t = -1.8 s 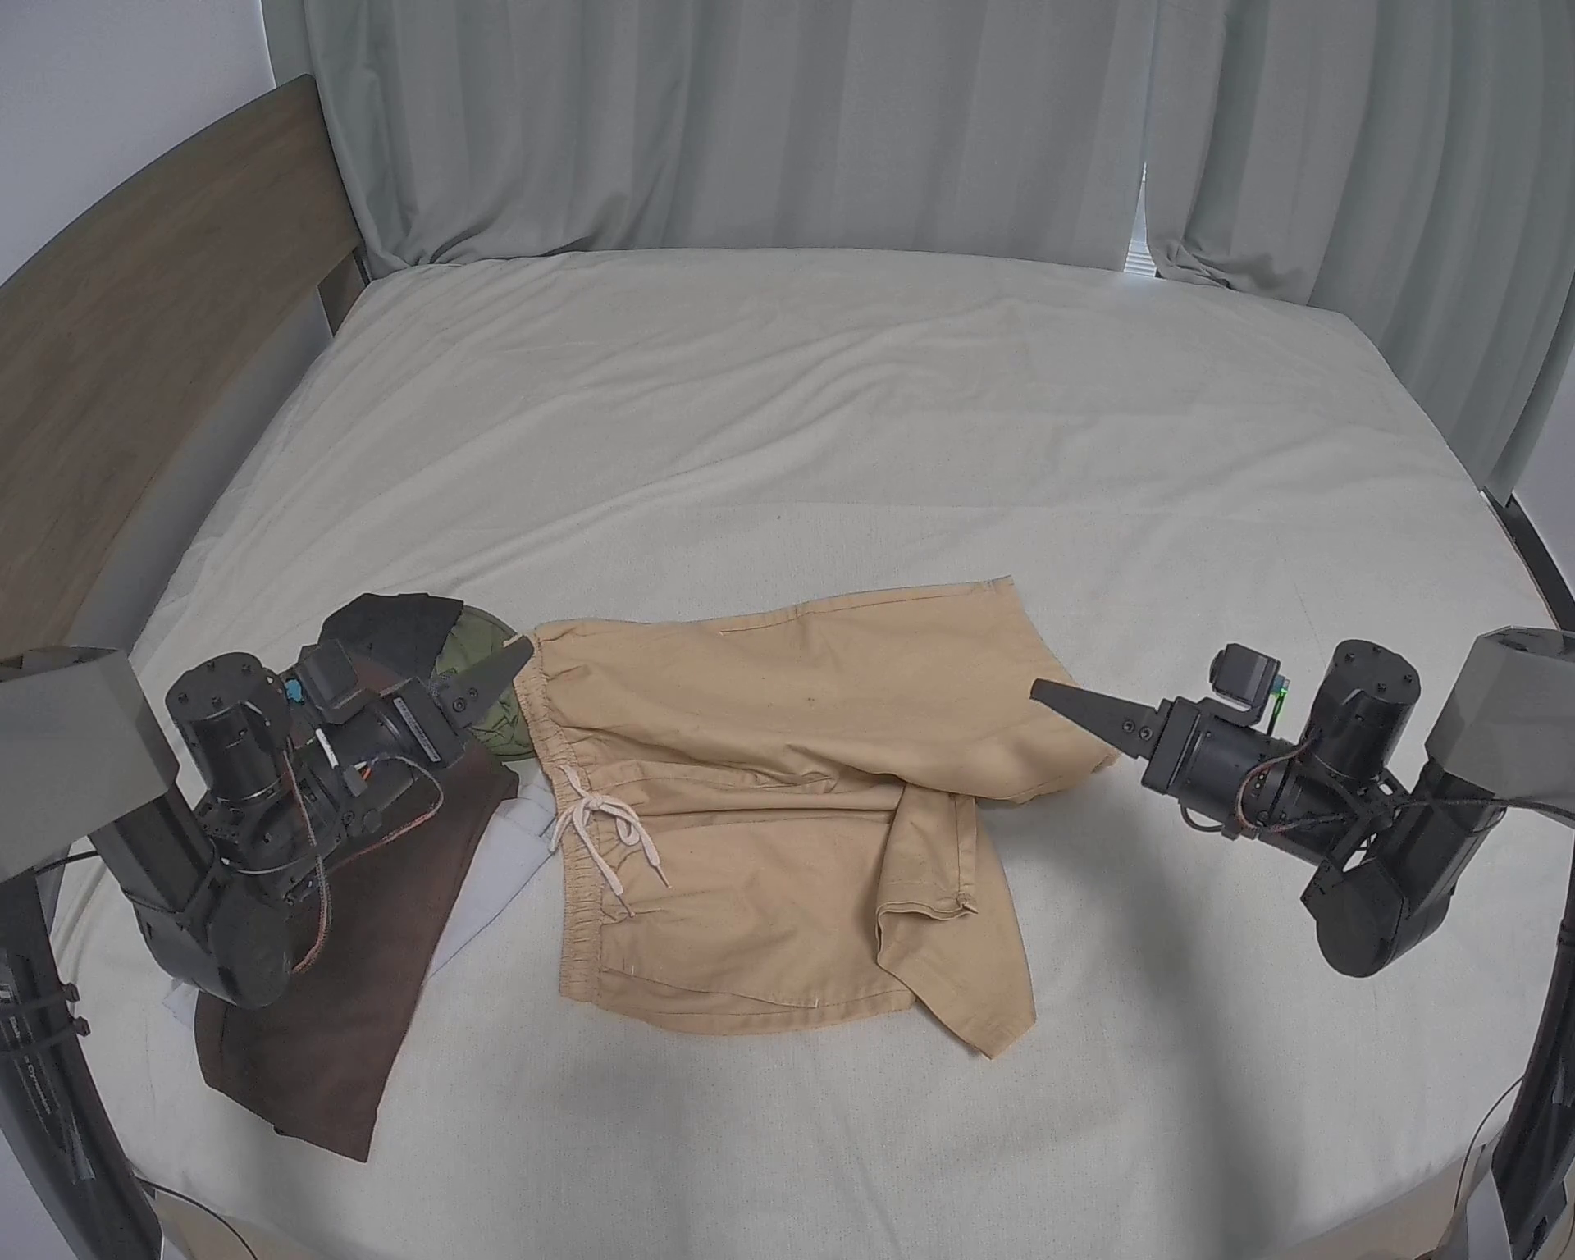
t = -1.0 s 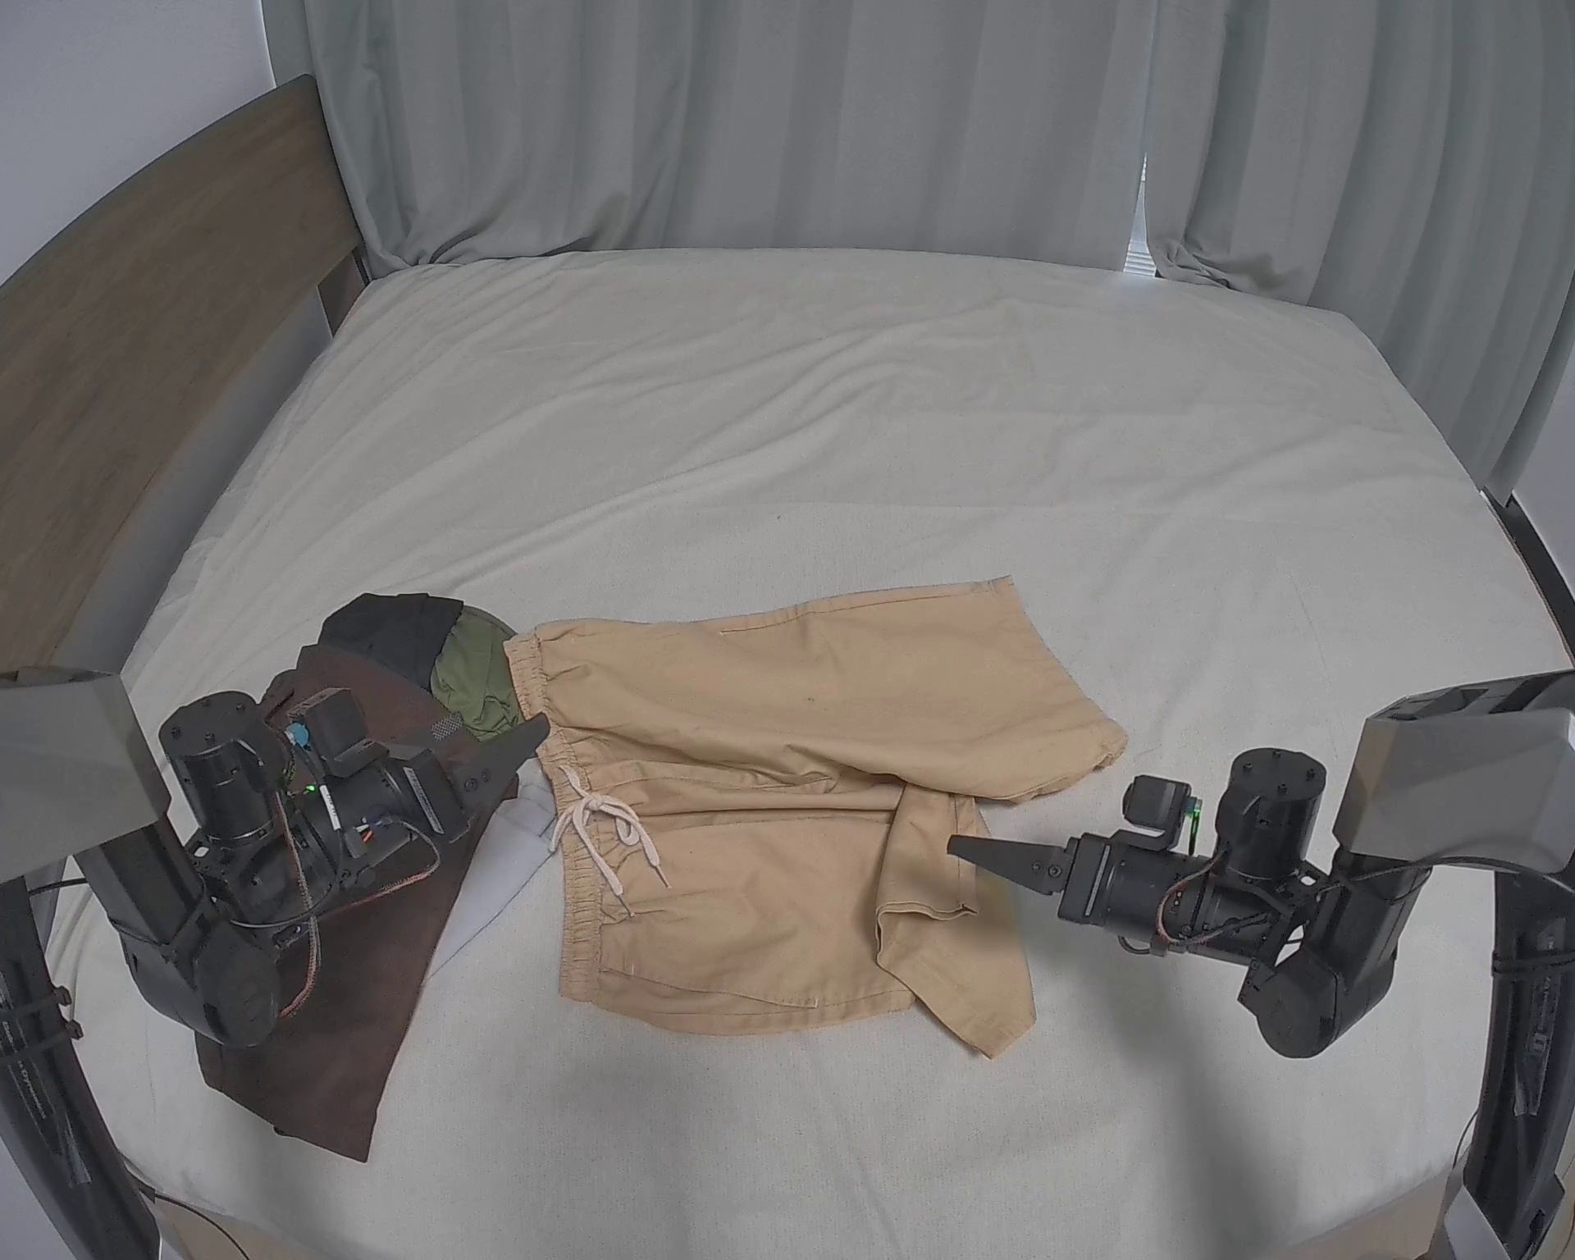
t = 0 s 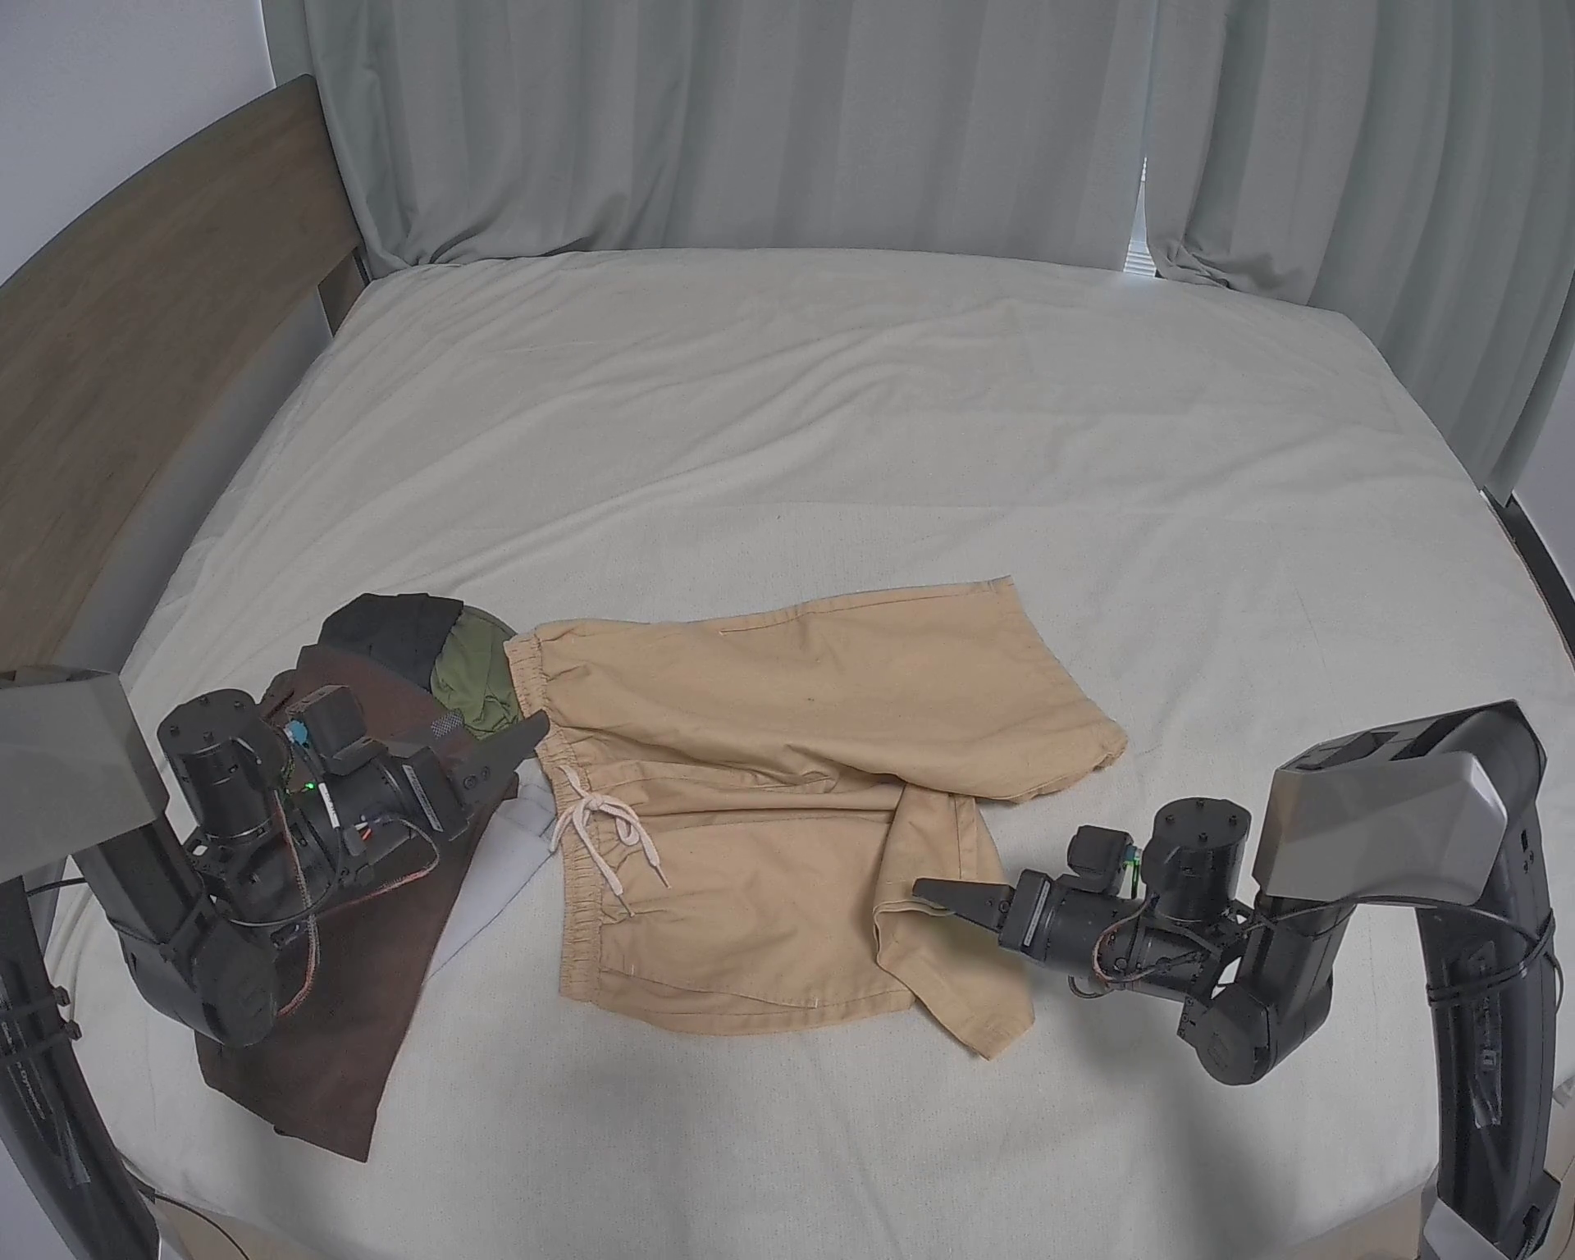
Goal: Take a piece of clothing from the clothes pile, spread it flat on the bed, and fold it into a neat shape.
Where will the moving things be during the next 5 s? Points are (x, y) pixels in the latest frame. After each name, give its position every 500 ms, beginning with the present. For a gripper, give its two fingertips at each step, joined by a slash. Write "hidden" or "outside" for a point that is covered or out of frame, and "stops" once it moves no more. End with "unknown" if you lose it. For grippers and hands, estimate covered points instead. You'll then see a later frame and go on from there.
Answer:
robot's left gripper: (459, 713)/(540, 718) (459, 710)/(540, 715) (460, 708)/(541, 714) (463, 711)/(545, 717) (465, 717)/(547, 723) (473, 735)/(553, 744) (490, 799)/(565, 814) (505, 851)/(578, 864) (528, 905)/(601, 916) (548, 949)/(621, 958) (573, 958)/(642, 954)
robot's right gripper: (919, 878)/(954, 897) (972, 879)/(974, 880) (1072, 812)/(1073, 814) (1106, 786)/(1108, 788) (1115, 766)/(1119, 770) (1099, 741)/(1149, 767) (1052, 739)/(1105, 754) stops

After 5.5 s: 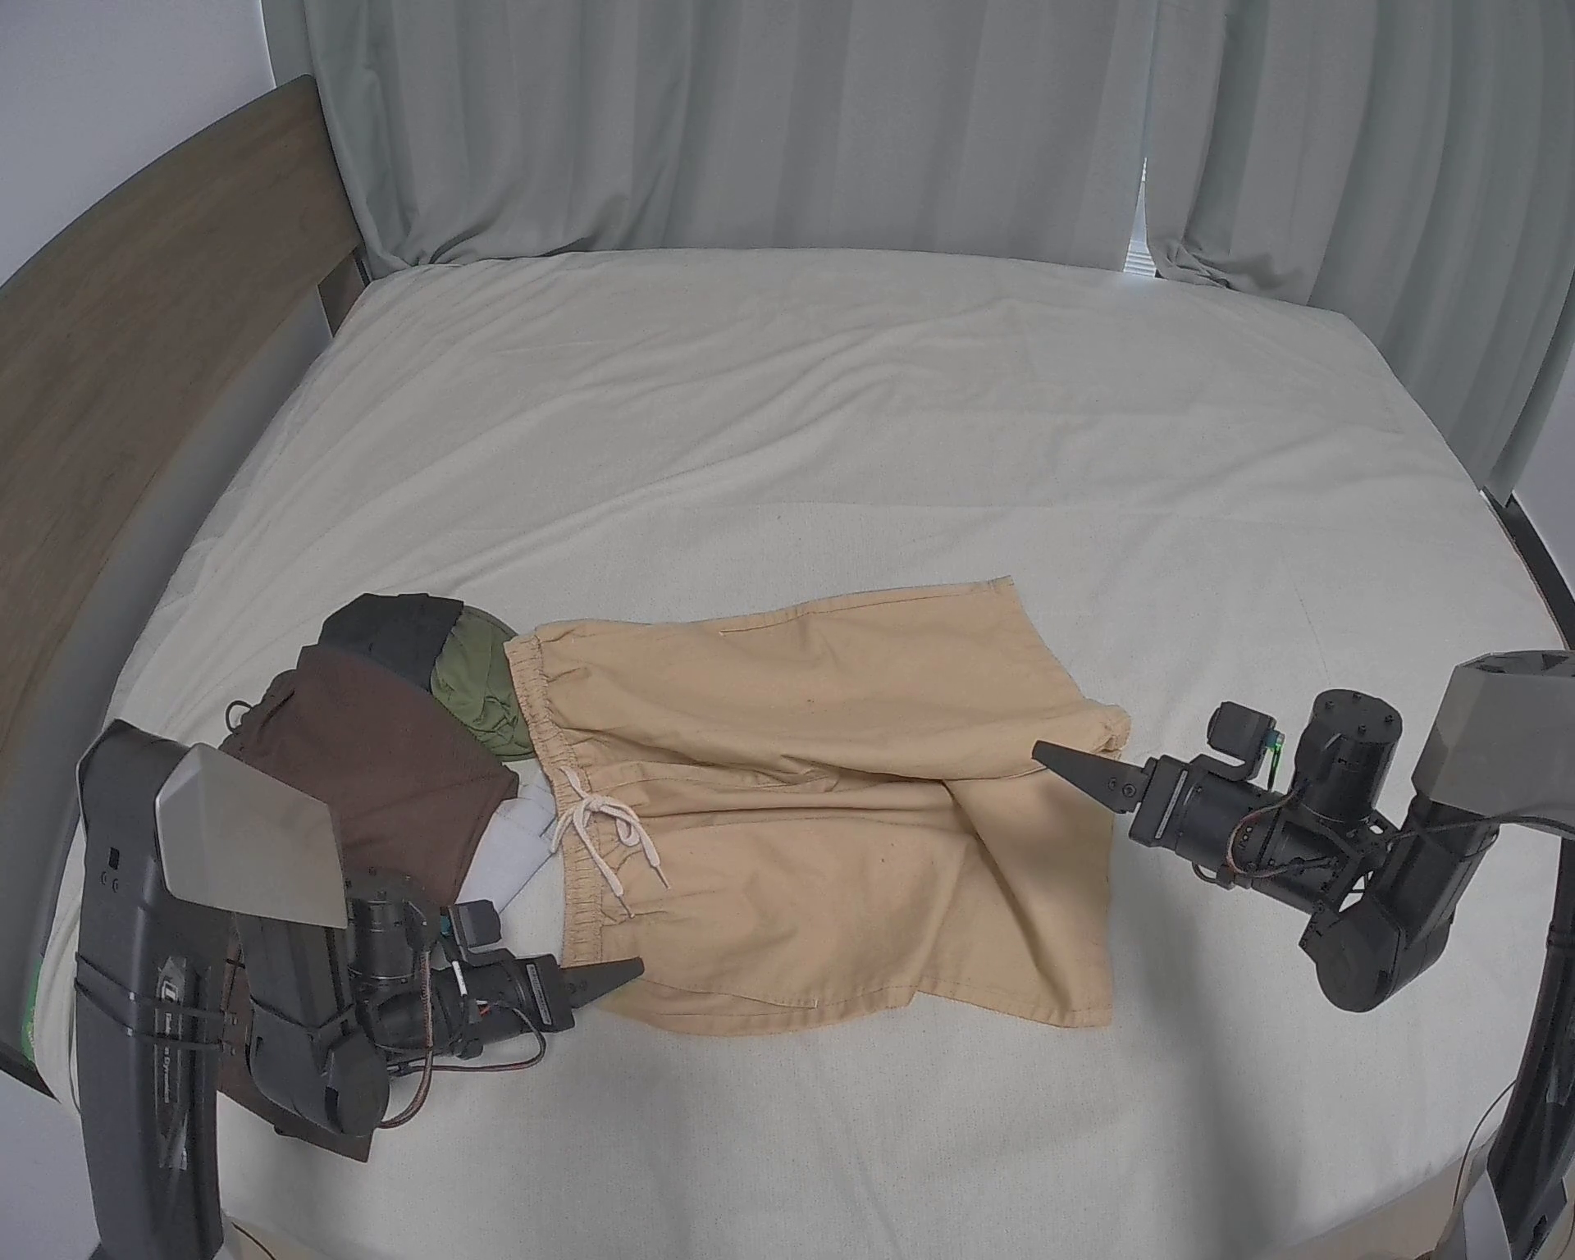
tan drawstring shorts: (824, 810) (824, 810) (824, 810) (824, 810) (824, 810) (824, 810) (823, 819) (821, 843) (819, 863) (819, 874) (819, 880)
robot's left gripper: (592, 968)/(640, 965) (606, 966)/(612, 966) (606, 965)/(611, 964) (606, 964)/(611, 964) (606, 963)/(611, 963) (606, 963)/(611, 963) (593, 950)/(599, 950) (540, 1005)/(545, 1005) (521, 1032)/(527, 1033) (520, 1055)/(526, 1055) (516, 1065)/(522, 1067)
robot's right gripper: (1041, 743)/(1095, 756) (1049, 845)/(1113, 834) (1065, 940)/(1131, 928) (1059, 996)/(1124, 979) (1047, 995)/(1105, 974) (1072, 998)/(1077, 997) (1085, 1004)/(1088, 1003) (1110, 1016)/(1113, 1015) (1119, 1044)/(1123, 1043) (1126, 1056)/(1129, 1055) (1134, 1057)/(1137, 1055)

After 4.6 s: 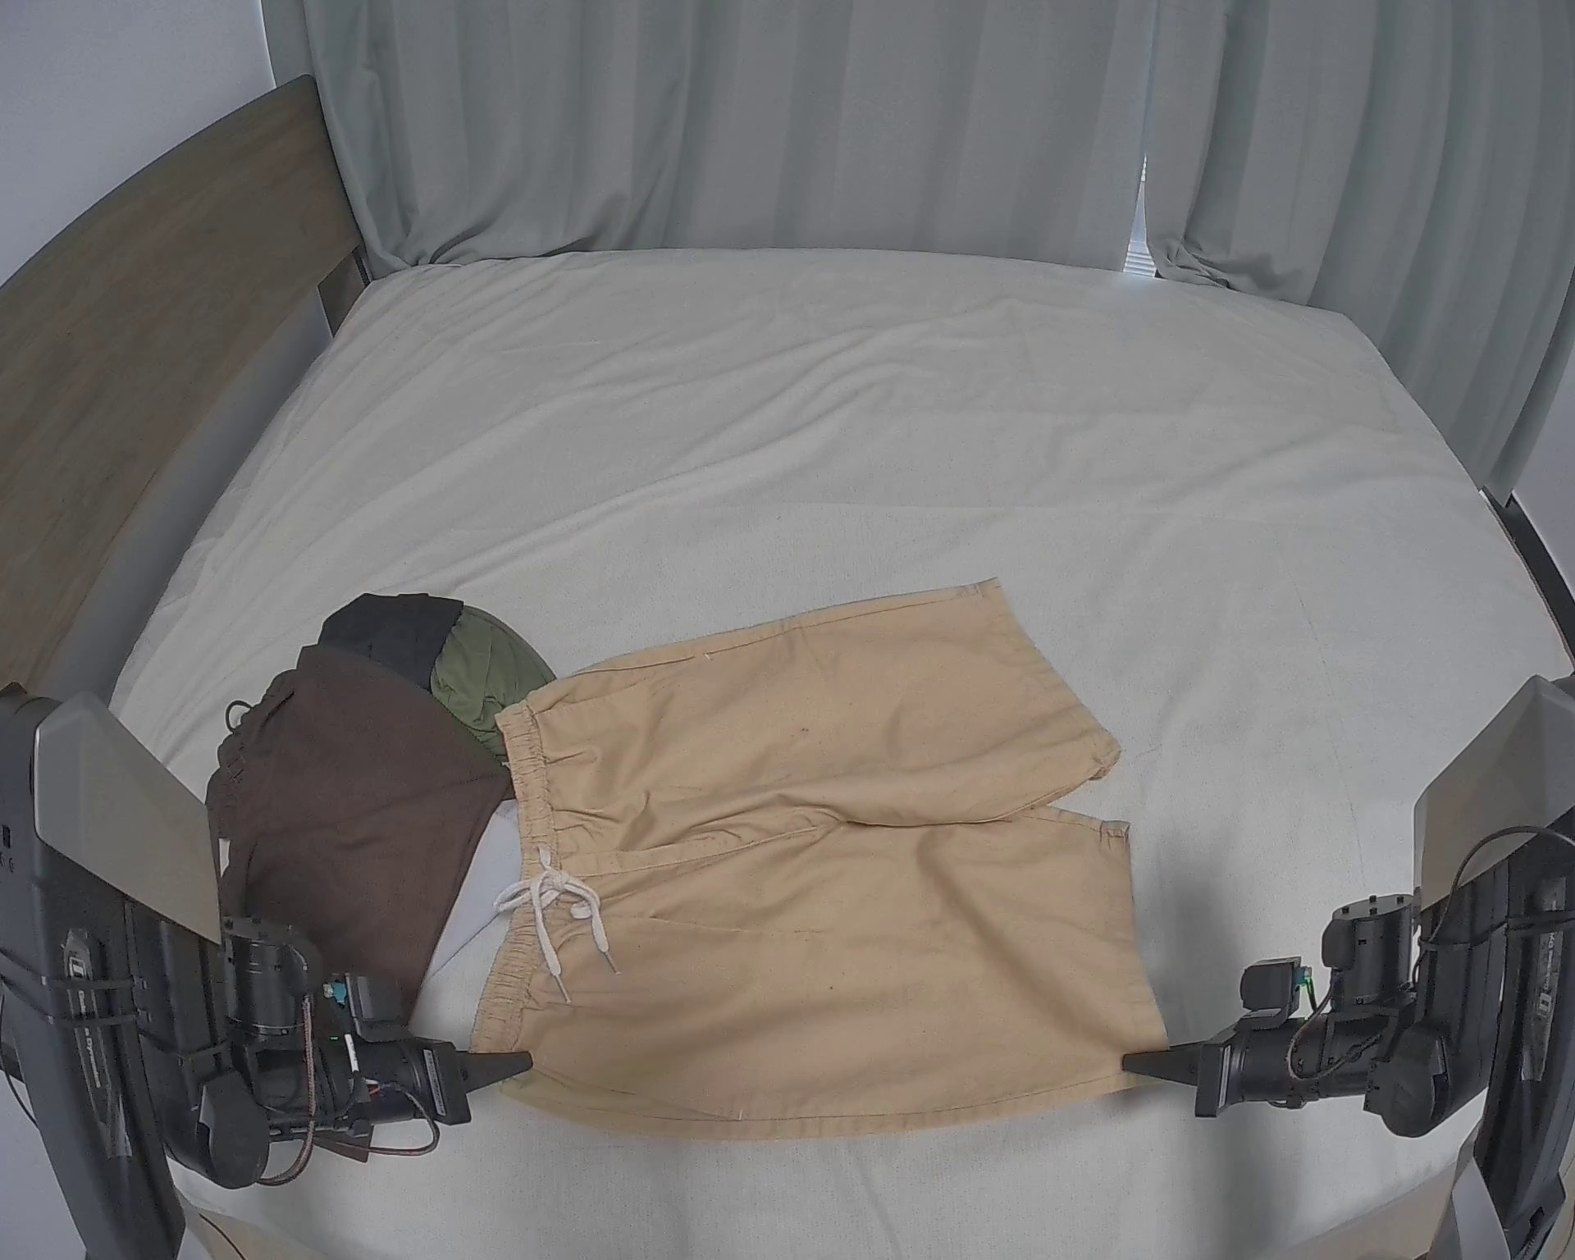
tan drawstring shorts: (819, 876) (819, 881) (817, 876) (817, 859) (817, 842) (817, 824) (821, 786) (825, 760) (832, 750) (840, 745) (847, 739)
robot's left gripper: (519, 1058)/(525, 1059) (516, 1065)/(522, 1066) (521, 1033)/(526, 1034) (521, 979)/(525, 979) (522, 947)/(526, 946) (518, 897)/(523, 896) (516, 856)/(520, 854) (507, 825)/(511, 822) (505, 813)/(509, 810) (504, 797)/(508, 793) (501, 758)/(505, 754)
robot's right gripper: (1128, 1057)/(1131, 1055) (1134, 1056)/(1138, 1054) (1142, 1021)/(1145, 1019) (1148, 952)/(1151, 950) (1155, 911)/(1158, 910) (1163, 884)/(1165, 883) (1176, 805)/(1177, 805) (1184, 750)/(1185, 750) (1182, 675)/(1183, 676) (1158, 611)/(1160, 612) (1116, 577)/(1117, 579)

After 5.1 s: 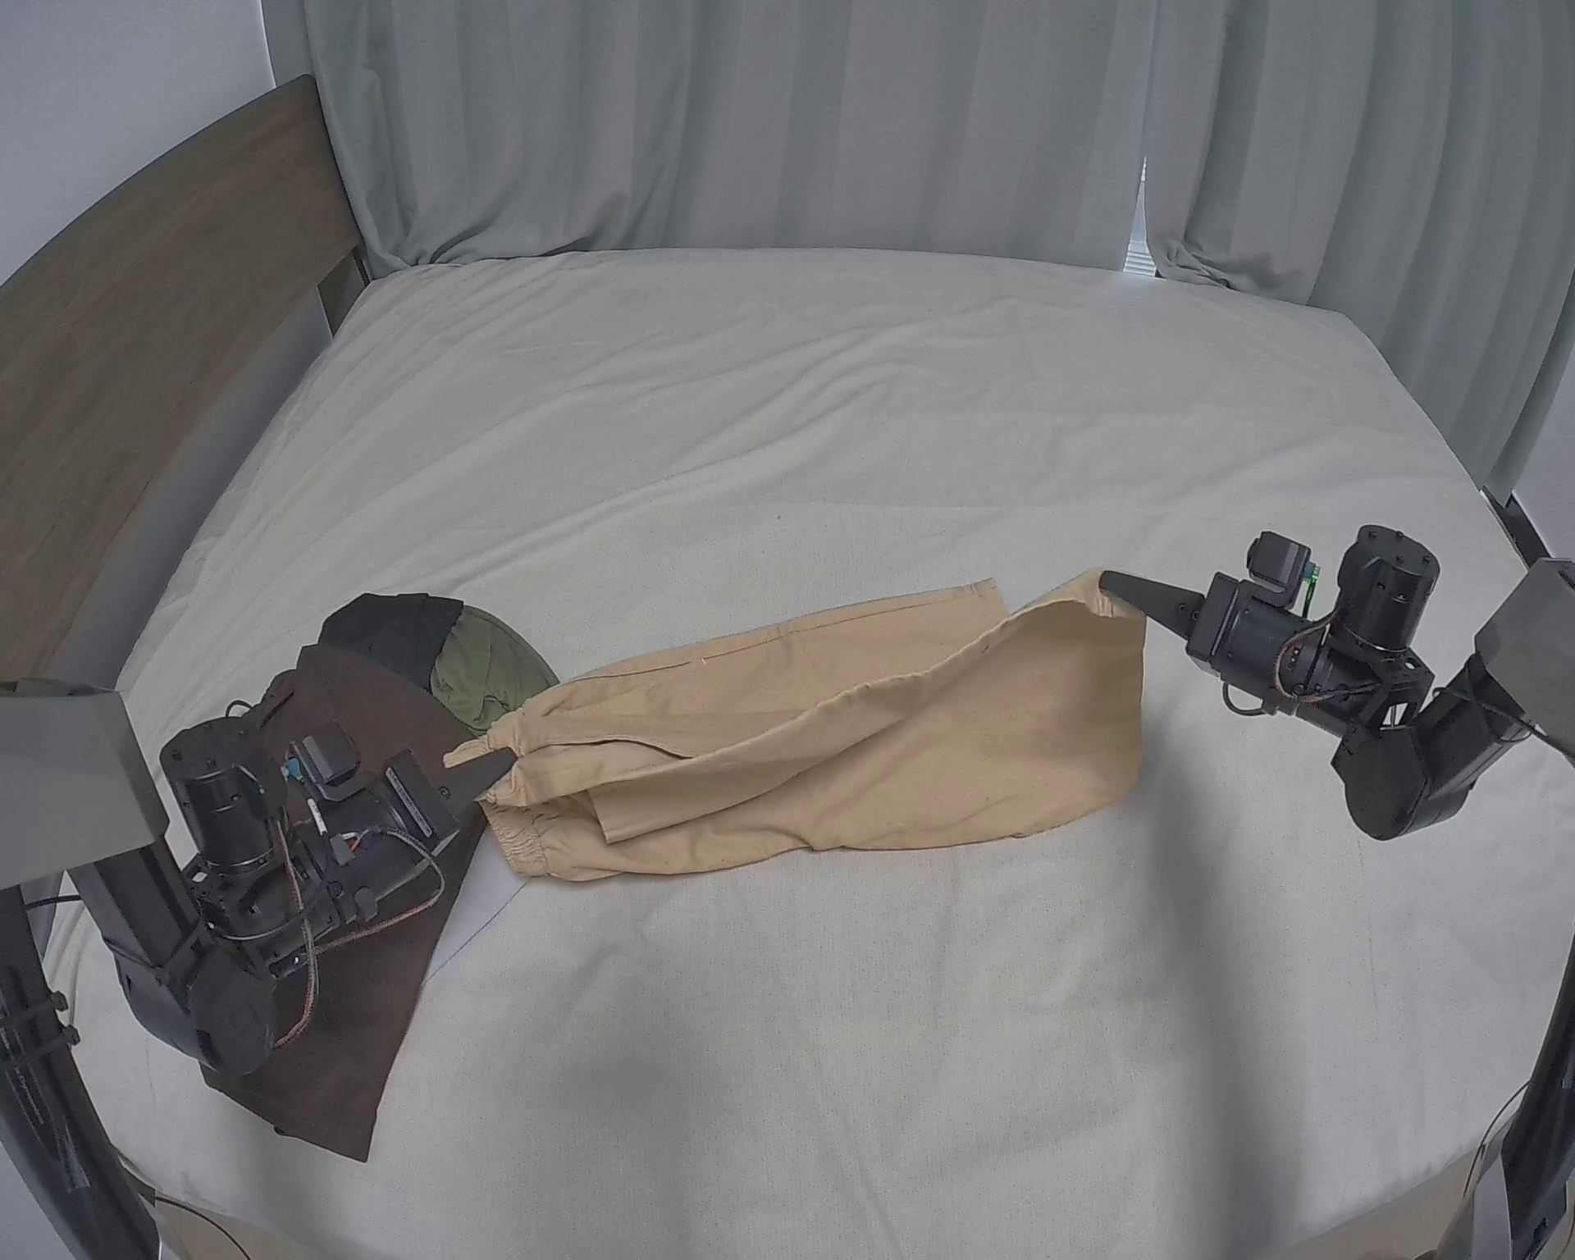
tan drawstring shorts: (849, 738) (843, 737) (839, 736) (831, 736) (821, 736) stops
robot's left gripper: (503, 758)/(507, 754) (516, 749)/(520, 745) (524, 739)/(528, 735) (521, 734)/(525, 730) (522, 724)/(525, 720) (489, 737)/(534, 689) (467, 722)/(512, 670) (455, 710)/(518, 683) (452, 718)/(535, 729) (456, 726)/(539, 739) (456, 730)/(539, 743)
robot's right gripper: (1108, 575)/(1110, 576) (1088, 570)/(1090, 572) (1079, 569)/(1081, 570) (1066, 577)/(1067, 579) (1048, 572)/(1050, 574) (1017, 561)/(1050, 589) (1026, 604)/(1059, 631) (1020, 642)/(1055, 667) (1027, 707)/(1067, 731) (1033, 762)/(1076, 786) (1018, 808)/(1064, 830)

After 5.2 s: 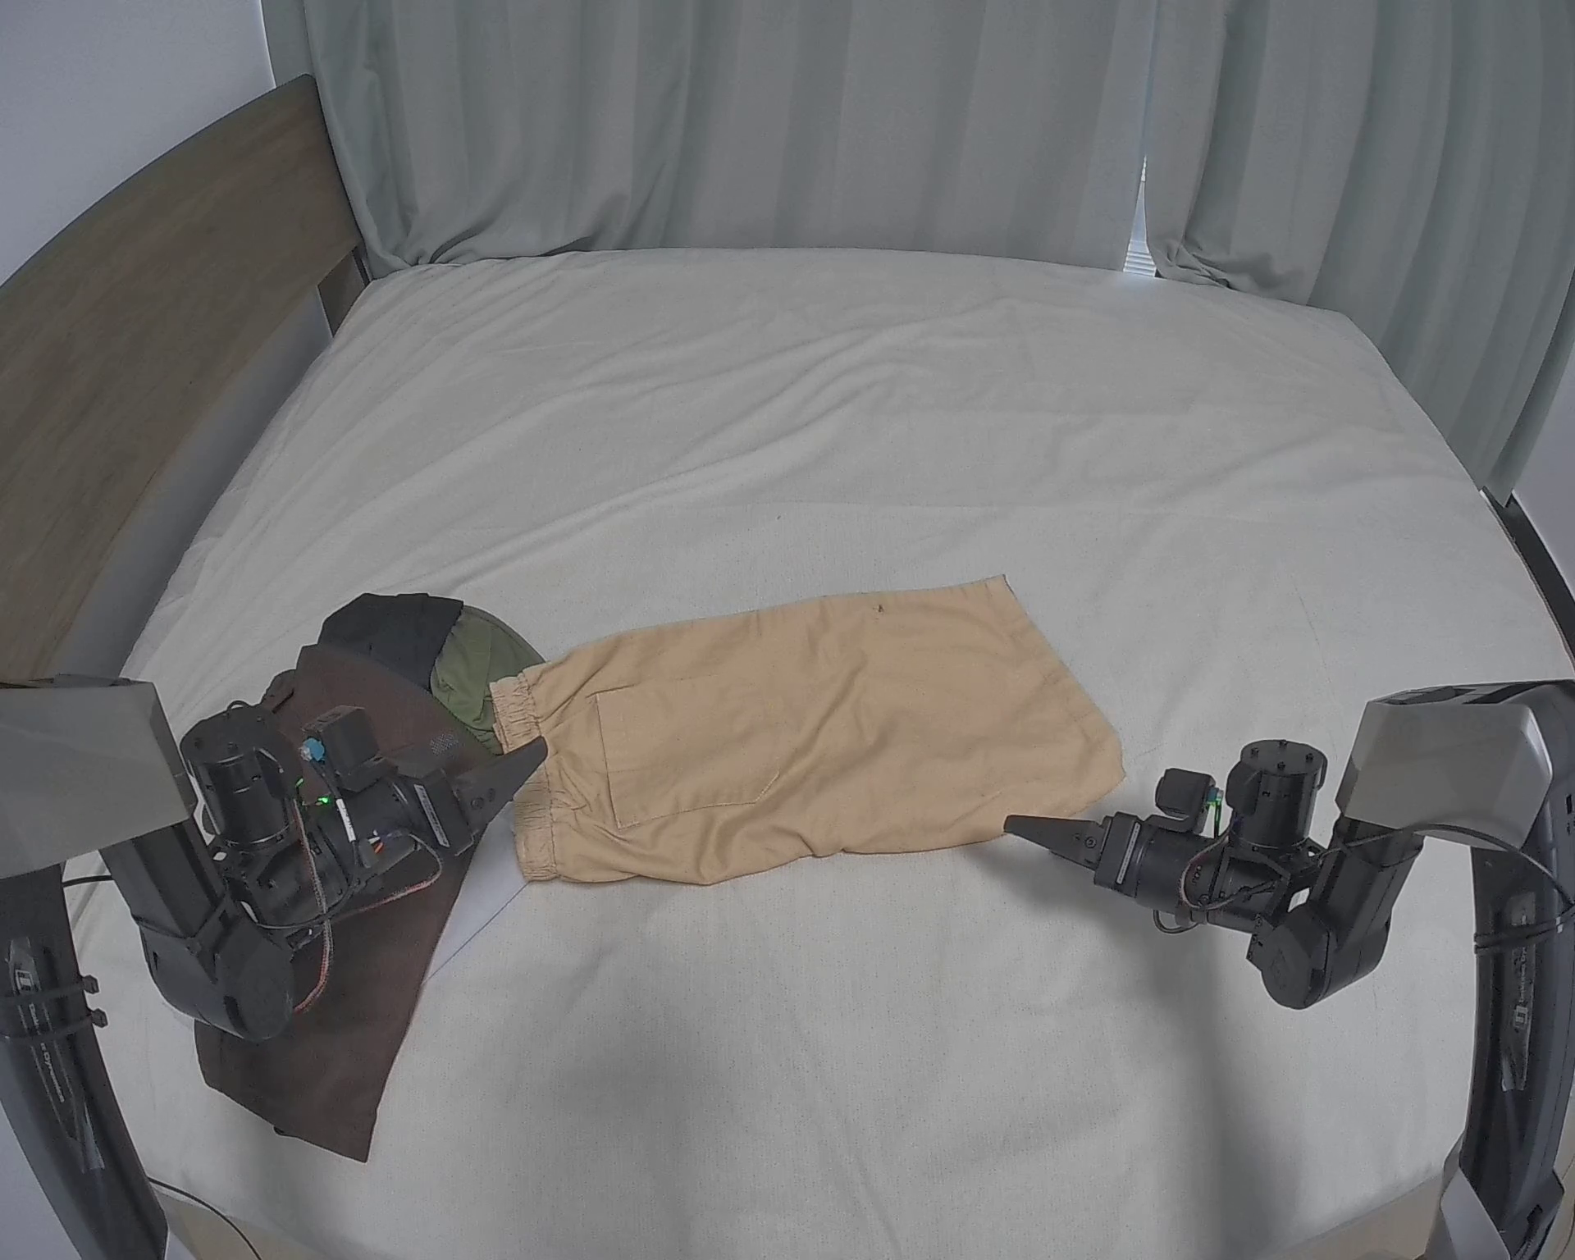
tan drawstring shorts: (810, 736) (810, 736) (810, 737) (810, 738) (810, 738) (815, 743) (829, 773) (863, 821) (897, 869) (919, 898) (920, 898)
robot's left gripper: (456, 732)/(539, 744) (457, 731)/(539, 743) (458, 734)/(541, 746) (458, 735)/(541, 746) (459, 736)/(541, 747) (458, 738)/(540, 749) (459, 737)/(541, 748) (455, 735)/(537, 746) (458, 734)/(538, 747) (499, 755)/(565, 784) (499, 756)/(565, 785)
robot's right gripper: (1012, 817)/(1058, 839) (989, 805)/(1039, 831) (953, 783)/(1001, 817) (938, 790)/(983, 821) (960, 816)/(963, 818) (963, 825)/(966, 827) (985, 862)/(988, 864) (1044, 942)/(1048, 944) (1105, 1003)/(1109, 1004) (1069, 1019)/(1137, 1024) (1038, 1071)/(1106, 1051)

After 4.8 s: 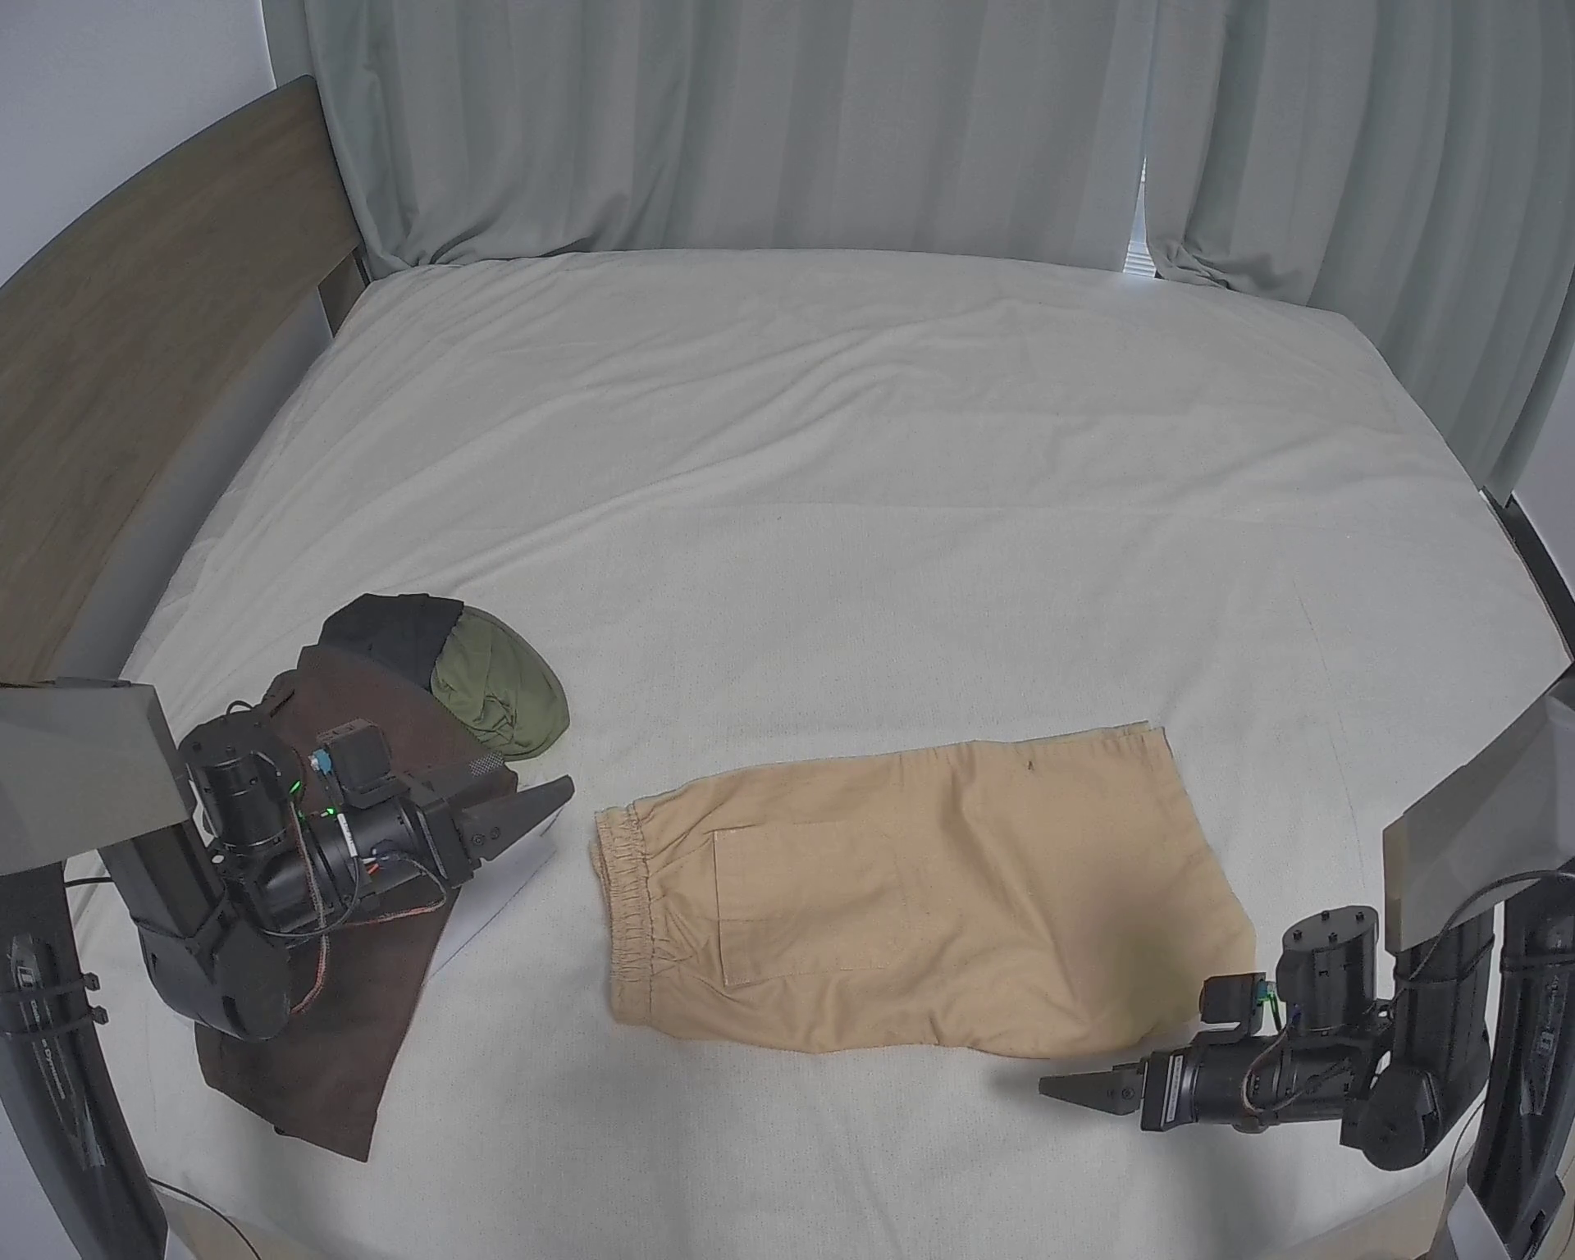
robot's left gripper: (500, 754)/(565, 784) (501, 758)/(567, 787) (502, 765)/(567, 794) (505, 775)/(570, 803) (530, 824)/(595, 851) (552, 866)/(616, 881) (560, 912)/(624, 924) (586, 918)/(655, 926) (627, 905)/(694, 896) (650, 907)/(717, 897) (667, 911)/(677, 909)
robot's right gripper: (1047, 1077)/(1119, 1065) (1046, 1016)/(1112, 1004) (1060, 1015)/(1125, 1014) (1066, 967)/(1113, 952) (1102, 936)/(1140, 906) (1103, 932)/(1141, 899) (1117, 908)/(1152, 873) stops

